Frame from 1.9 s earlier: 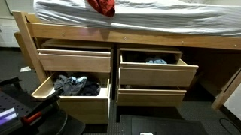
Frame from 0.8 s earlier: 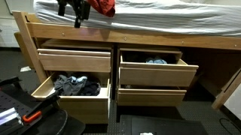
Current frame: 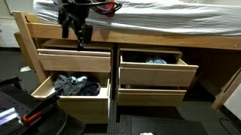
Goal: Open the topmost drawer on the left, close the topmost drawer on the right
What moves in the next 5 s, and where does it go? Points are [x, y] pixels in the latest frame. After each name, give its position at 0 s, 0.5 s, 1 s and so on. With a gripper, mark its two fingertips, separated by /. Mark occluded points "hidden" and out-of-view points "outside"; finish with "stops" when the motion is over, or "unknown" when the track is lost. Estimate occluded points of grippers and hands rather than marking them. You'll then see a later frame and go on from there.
gripper: [81, 50]/[66, 39] [87, 84]/[76, 65] [89, 76]/[78, 60] [70, 56]/[56, 47] [66, 54]/[51, 47] [84, 39]/[74, 31] [84, 40]/[77, 31] [86, 38]/[79, 28] [84, 44]/[79, 30] [74, 47]/[70, 34] [67, 52]/[64, 40]

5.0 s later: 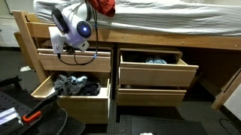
gripper: [67, 52]/[64, 40] [78, 58]/[75, 46] [84, 63]/[81, 53] [89, 56]/[87, 45] [91, 56]/[89, 46] [91, 53]/[88, 43] [88, 52]/[86, 42] [86, 56]/[87, 45] [86, 56]/[87, 46] [87, 61]/[87, 53] [87, 63]/[87, 54]

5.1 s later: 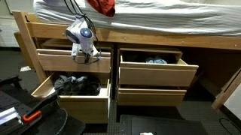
wooden drawer with gray and black clothes: [74, 61] [69, 66] [65, 71] [61, 76] stops
gripper: [87, 63]/[88, 55] [85, 66]/[89, 58] [74, 75]/[83, 68] [72, 79]/[83, 71] [81, 62]/[92, 53] [98, 34]/[107, 22] [136, 43]/[143, 24] [131, 48]/[139, 31] [133, 67]/[143, 55] [143, 72]/[153, 60] [146, 74]/[158, 65]

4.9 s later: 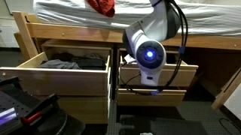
wooden drawer with light blue clothes: [157, 73] [157, 73] [157, 73] [157, 73] [157, 73] [156, 70] [153, 67] stops
gripper: [146, 74]/[157, 65] [144, 78]/[156, 71] [144, 78]/[156, 70] [130, 77]/[141, 69] [132, 75]/[143, 68] [123, 66]/[131, 59] [120, 63]/[127, 56] [127, 67]/[134, 59] [128, 70]/[136, 62] [128, 70]/[137, 63] [118, 72]/[125, 65]

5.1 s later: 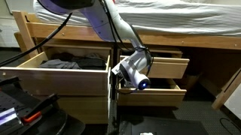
wooden drawer with light blue clothes: [153, 67] [153, 67] [153, 67] [153, 67] [153, 67] [151, 65] [151, 64] stops
gripper: [117, 71]/[124, 64] [123, 72]/[130, 65] [124, 71]/[132, 64] [126, 70]/[134, 63] [127, 67]/[134, 60] [127, 65]/[134, 57] [127, 65]/[134, 58] [125, 64]/[132, 57] [120, 63]/[126, 56] [119, 62]/[125, 56] [116, 63]/[122, 56]

